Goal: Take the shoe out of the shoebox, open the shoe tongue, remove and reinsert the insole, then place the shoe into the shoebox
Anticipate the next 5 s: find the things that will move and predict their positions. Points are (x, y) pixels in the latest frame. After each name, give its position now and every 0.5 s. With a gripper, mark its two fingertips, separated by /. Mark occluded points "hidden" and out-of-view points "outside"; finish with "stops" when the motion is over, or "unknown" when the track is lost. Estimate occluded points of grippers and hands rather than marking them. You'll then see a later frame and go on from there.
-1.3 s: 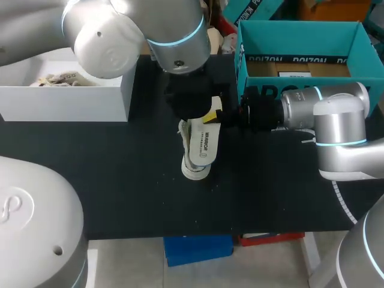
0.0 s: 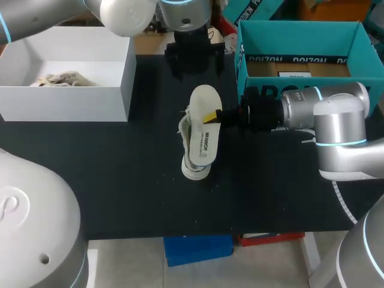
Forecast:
robot's left gripper: (218, 75)/(186, 80) (223, 84)/(190, 88) (220, 116)/(185, 120) (217, 124)/(182, 132) (198, 122)/(170, 136) (194, 121)/(171, 139) (189, 124)/(174, 143) (183, 128)/(179, 147) (179, 130)/(181, 146) (197, 131)/(197, 138) (206, 128)/(206, 131)

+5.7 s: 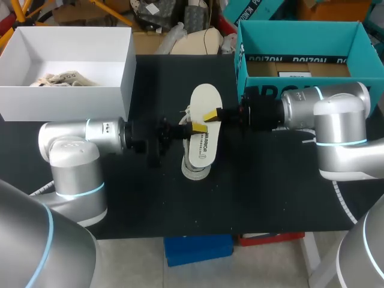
white insole with blue underside: (205, 125) (196, 136) (191, 143) (187, 155) (184, 164) (182, 164) (185, 161) (192, 155) (197, 148) stops
robot's left gripper: (206, 130)/(206, 131) (199, 139)/(199, 140) (192, 146)/(192, 148) (190, 155)/(190, 157) (187, 166)/(186, 168) (183, 168)/(182, 170) (185, 166)/(184, 167) (194, 159)/(193, 160) (199, 154)/(197, 155) (196, 150)/(195, 151) (204, 144)/(190, 158)
robot's right gripper: (203, 120)/(203, 123) (214, 117)/(222, 132) (224, 118)/(238, 134) (227, 122)/(244, 133) (238, 137)/(258, 145) (247, 145)/(268, 151) stops

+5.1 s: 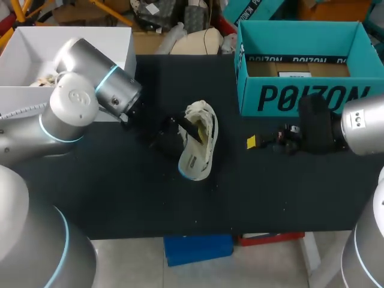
white insole with blue underside: (195, 150) (196, 147) (197, 142) stops
robot's left gripper: (203, 144)/(187, 161) (191, 161)/(185, 168) (188, 159)/(187, 160) (192, 152)/(191, 153) (193, 155)/(192, 156) (198, 144)/(184, 150) (194, 142)/(184, 144) (190, 150)/(190, 150) (196, 164)/(196, 164) (199, 149)/(199, 149) (190, 153)/(190, 153)

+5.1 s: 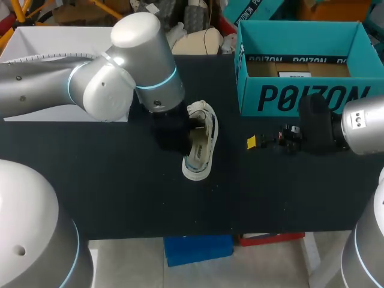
robot's left gripper: (189, 155)/(189, 155) (190, 160)/(190, 160) (193, 165)/(193, 165) (195, 158)/(195, 158) (188, 150)/(188, 150) (184, 148)/(184, 148) (191, 153)/(191, 153) (193, 163)/(193, 163) (197, 165)/(197, 165) (199, 143)/(199, 143) (183, 119)/(183, 119)

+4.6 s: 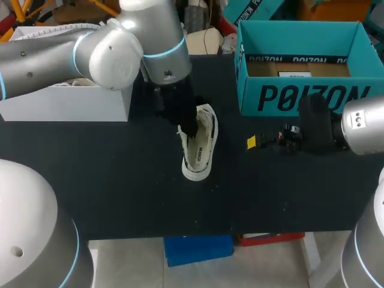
robot's left gripper: (196, 138)/(196, 138) (182, 113)/(182, 113) (193, 100)/(193, 100) (198, 119)/(198, 119) (196, 135)/(196, 135) (187, 121)/(184, 124) (186, 112)/(168, 130) (189, 112)/(164, 131) (189, 122)/(167, 128) (188, 134)/(176, 134) (189, 140)/(178, 140)

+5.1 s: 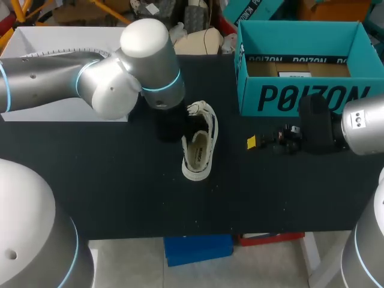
white canvas shoe: (199, 140) (200, 137) (204, 124) (205, 109) (200, 94) (158, 66) (112, 40) (97, 38) (97, 38) (77, 36) (74, 44)
white insole with blue underside: (198, 143) (200, 140) (204, 127) (205, 112) (201, 97) hidden hidden hidden hidden hidden hidden
robot's left gripper: (190, 141)/(179, 141) (188, 141)/(187, 141) (196, 121)/(195, 121) (192, 108)/(192, 108) (186, 91)/(185, 91) (165, 58)/(164, 58) (112, 44)/(111, 45) (98, 44)/(98, 45) (98, 44)/(98, 45) (83, 41)/(83, 42) (60, 40)/(60, 41)

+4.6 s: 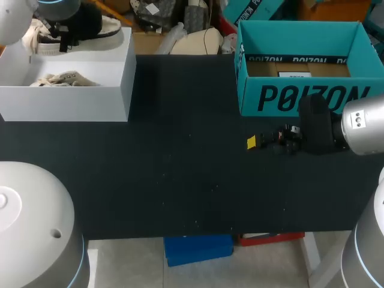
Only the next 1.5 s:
white canvas shoe: (72, 36) (74, 46) (77, 56) (79, 66)
robot's left gripper: (77, 41)/(76, 42) (62, 41)/(61, 42) (73, 54)/(73, 55) (83, 67)/(83, 67)

